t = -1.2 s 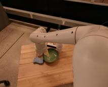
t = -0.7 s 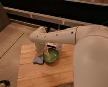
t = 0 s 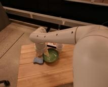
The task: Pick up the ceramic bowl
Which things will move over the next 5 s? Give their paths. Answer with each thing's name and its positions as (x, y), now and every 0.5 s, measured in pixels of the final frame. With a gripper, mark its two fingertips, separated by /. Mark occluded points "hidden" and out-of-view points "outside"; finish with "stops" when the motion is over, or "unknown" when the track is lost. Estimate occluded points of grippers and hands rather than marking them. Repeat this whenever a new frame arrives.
green ceramic bowl: (50, 55) (50, 55) (50, 55) (50, 55) (50, 55) (50, 55) (50, 55) (51, 56) (51, 55) (52, 54) (51, 51)
blue sponge: (38, 61) (38, 61) (38, 61) (38, 61) (38, 61) (38, 61) (38, 61) (38, 61) (40, 59) (41, 56) (41, 57)
small bottle with white cap: (38, 50) (38, 50) (38, 50) (38, 50) (38, 50) (38, 50) (38, 50) (38, 50) (38, 49) (39, 48) (38, 48)
robot's right gripper: (38, 57)/(48, 56) (38, 57)/(48, 56) (38, 57)/(48, 56) (37, 49)/(47, 47) (38, 49)/(47, 46) (42, 54)/(51, 51) (41, 56)/(49, 53) (41, 58)/(49, 55) (45, 57)/(48, 57) (45, 54)/(46, 54) (43, 51)/(44, 51)

